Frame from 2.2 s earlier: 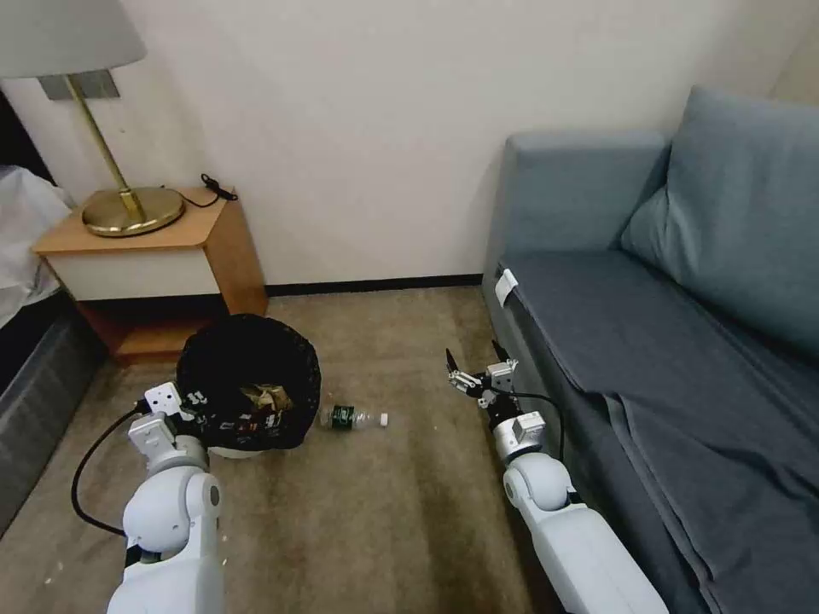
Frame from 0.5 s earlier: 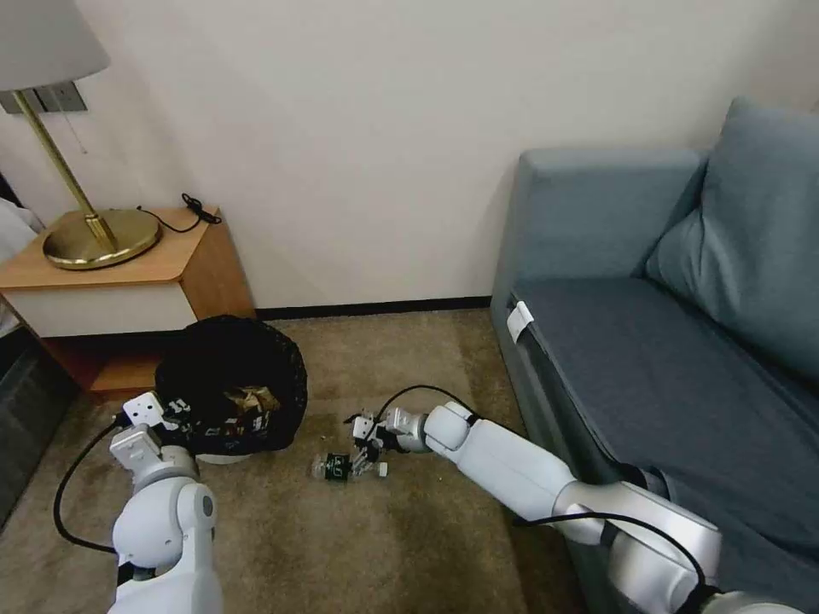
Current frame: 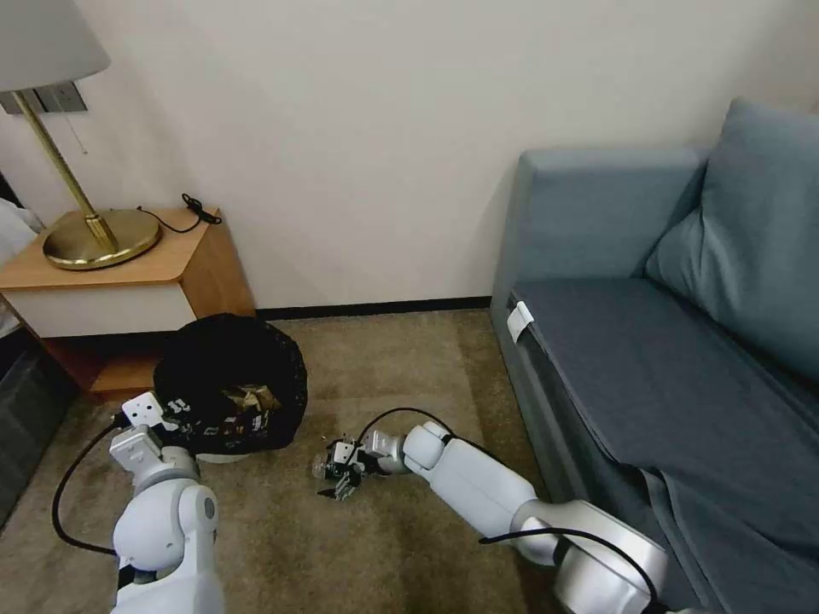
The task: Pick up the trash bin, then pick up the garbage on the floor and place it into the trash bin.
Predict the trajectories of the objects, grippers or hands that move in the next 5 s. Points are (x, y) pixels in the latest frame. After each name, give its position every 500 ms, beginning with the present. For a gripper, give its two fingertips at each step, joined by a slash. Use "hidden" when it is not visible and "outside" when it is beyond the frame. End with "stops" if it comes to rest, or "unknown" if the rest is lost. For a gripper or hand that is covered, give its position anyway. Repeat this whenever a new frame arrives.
plastic bottle with green label: (348, 467) (350, 475) (352, 475) (353, 428) (356, 351) (330, 290) (275, 290) (227, 323) (231, 360) (253, 407) (253, 405)
robot's right gripper: (329, 449)/(321, 494) (354, 460)/(345, 501) (348, 464)/(343, 483) (343, 457)/(341, 463) (350, 340)/(346, 345) (346, 283)/(341, 286) (269, 276)/(262, 279) (226, 317)/(219, 321) (238, 337)/(213, 356) (256, 328)/(211, 362) (323, 267)/(277, 289)

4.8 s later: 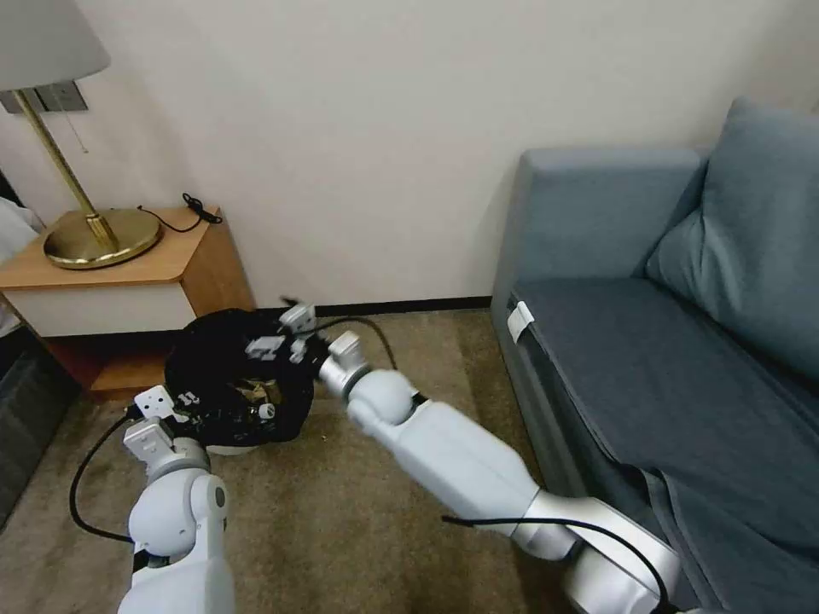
trash bin with black liner: (239, 381) (239, 380) (243, 380) (235, 385) (211, 411) (207, 420) (206, 427) stops
plastic bottle with green label: (252, 405) (253, 404) (256, 407) (252, 409) (237, 425) (234, 431) (230, 440) hidden hidden hidden hidden
robot's left gripper: (176, 389)/(178, 388) (178, 387)/(180, 386) (182, 386)/(184, 385) (174, 398)/(176, 396) (156, 431)/(158, 429) (154, 443)/(156, 441) (149, 450)/(154, 443) (130, 454)/(159, 421) (139, 388)/(191, 362) (192, 344)/(247, 340) (194, 346)/(248, 338)
robot's right gripper: (287, 295)/(241, 323) (386, 246)/(340, 259) (467, 260)/(421, 264) (490, 282)/(445, 284) (498, 289)/(453, 291) (496, 292)/(451, 296) (491, 297)/(447, 302) (489, 302)/(445, 308) (503, 308)/(458, 312) (532, 319)/(484, 319) (539, 324)/(490, 324)

